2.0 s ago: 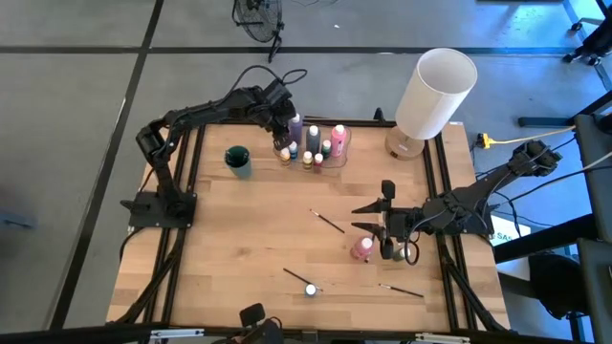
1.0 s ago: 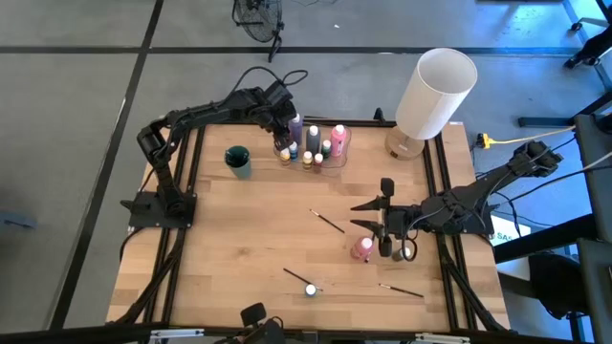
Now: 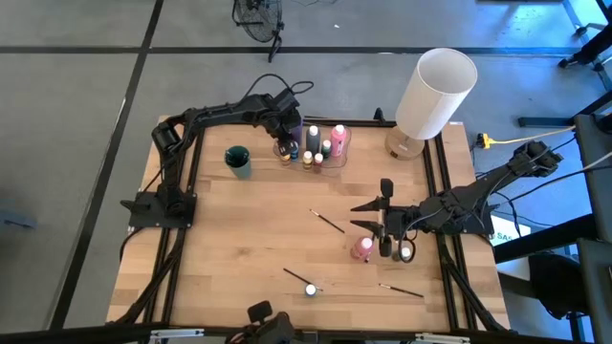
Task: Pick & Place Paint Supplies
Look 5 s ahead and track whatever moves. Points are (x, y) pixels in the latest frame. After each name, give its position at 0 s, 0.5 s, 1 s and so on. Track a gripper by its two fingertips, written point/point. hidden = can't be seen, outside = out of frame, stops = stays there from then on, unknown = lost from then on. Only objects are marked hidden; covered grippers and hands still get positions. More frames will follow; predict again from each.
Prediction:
robot's left gripper: (288, 136)/(291, 143) (287, 137)/(290, 143) (288, 139)/(292, 146) (286, 136)/(290, 146) (284, 129)/(289, 140) (282, 122)/(287, 133) (283, 122)/(289, 133) (290, 138)/(293, 151) (293, 142)/(295, 156) stops

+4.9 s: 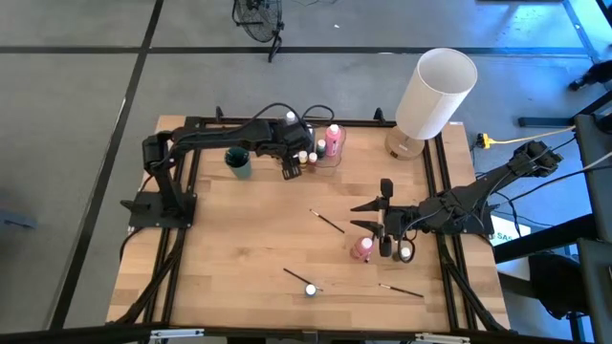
robot's left gripper: (292, 145)/(296, 158) (294, 150)/(296, 164) (295, 152)/(296, 165) (295, 151)/(296, 164) (295, 147)/(297, 160) (295, 148)/(299, 161) (295, 148)/(300, 160) (293, 145)/(297, 158) (290, 142)/(294, 155) (285, 136)/(290, 148) (284, 127)/(289, 139)

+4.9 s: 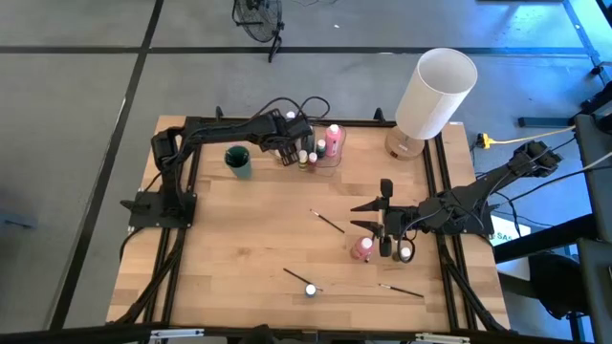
robot's left gripper: (283, 130)/(288, 142) (285, 125)/(290, 137) (286, 123)/(291, 137) (301, 179)/(298, 193) (312, 196)/(307, 209) (318, 202)/(313, 214) (315, 207)/(310, 218) (312, 207)/(309, 214) (308, 210)/(308, 210) stops
robot's right gripper: (350, 221)/(351, 211) (351, 221)/(351, 211) (350, 219)/(350, 208) (350, 221)/(350, 211) (356, 216)/(358, 205) (365, 202)/(370, 192) (365, 203)/(370, 193) (362, 212)/(366, 202) (361, 220)/(363, 209) stops

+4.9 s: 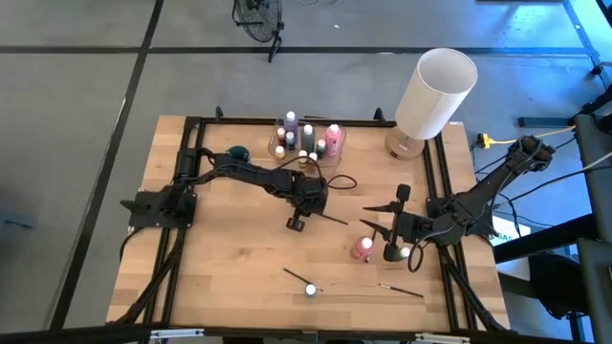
thin black paintbrush: (328, 218) (328, 218) (329, 219) (327, 211) hidden hidden hidden (250, 144) (237, 146) (205, 125) (207, 114)
robot's left gripper: (309, 212)/(309, 212) (312, 214)/(312, 214) (313, 212)/(313, 212) (311, 203)/(311, 203) (292, 189)/(292, 189) (273, 176)/(273, 176) (263, 154)/(263, 154) (227, 148)/(227, 148) (214, 149)/(214, 149) (191, 130)/(191, 130) (184, 115)/(184, 115)
robot's right gripper: (361, 220)/(363, 209) (361, 220)/(363, 209) (361, 220)/(363, 209) (361, 220)/(363, 209) (361, 222)/(363, 211) (362, 226)/(364, 215) (362, 226)/(364, 214) (362, 223)/(364, 211) (361, 214)/(364, 203) (362, 208)/(365, 197) (356, 186)/(362, 176)

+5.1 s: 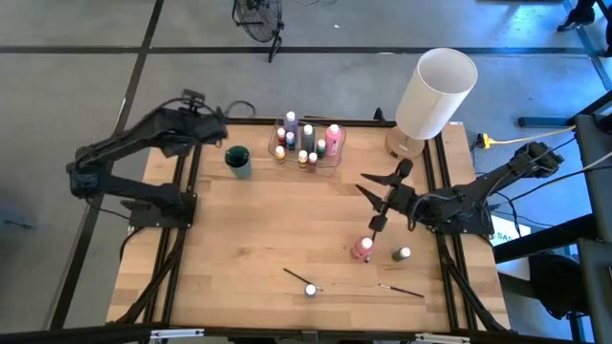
thin black paintbrush: (209, 113) (227, 123) hidden hidden hidden hidden hidden hidden hidden hidden hidden
robot's left gripper: (190, 113)/(190, 113) (214, 121)/(214, 121) (212, 117)/(212, 117) (213, 120)/(213, 120) (179, 122)/(179, 122) (176, 122)/(176, 122) (199, 128)/(199, 128) (216, 141)/(216, 141) (218, 148)/(218, 148) stops
robot's right gripper: (356, 185)/(361, 175) (354, 185)/(359, 175) (354, 180)/(360, 171) (353, 171)/(359, 161) (349, 165)/(354, 155) (331, 185)/(334, 176) (326, 207)/(327, 196) (327, 213)/(327, 202) (327, 219)/(328, 208) stops

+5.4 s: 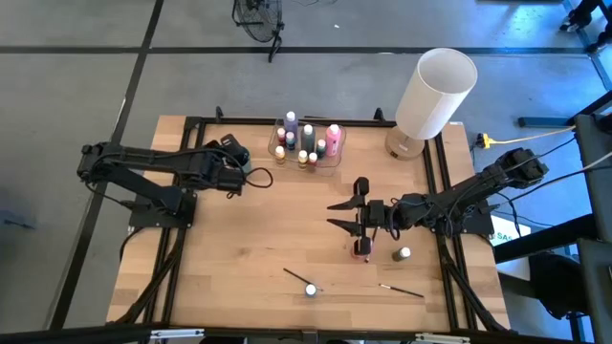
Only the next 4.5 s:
robot's left gripper: (215, 141)/(214, 141) (221, 136)/(214, 139) (224, 131)/(220, 137) (229, 132)/(231, 140) (250, 141)/(254, 149) (271, 164)/(273, 173) (287, 162)/(288, 173) (292, 169)/(292, 180) (304, 169)/(304, 179) (306, 174)/(306, 184)
robot's right gripper: (327, 220)/(327, 208) (327, 220)/(327, 209) (326, 207)/(327, 196) (326, 180)/(329, 169) (323, 183)/(325, 172) (343, 195)/(343, 185) (359, 203)/(360, 191) (363, 209)/(364, 191) (376, 229)/(373, 211) (363, 237)/(360, 217)

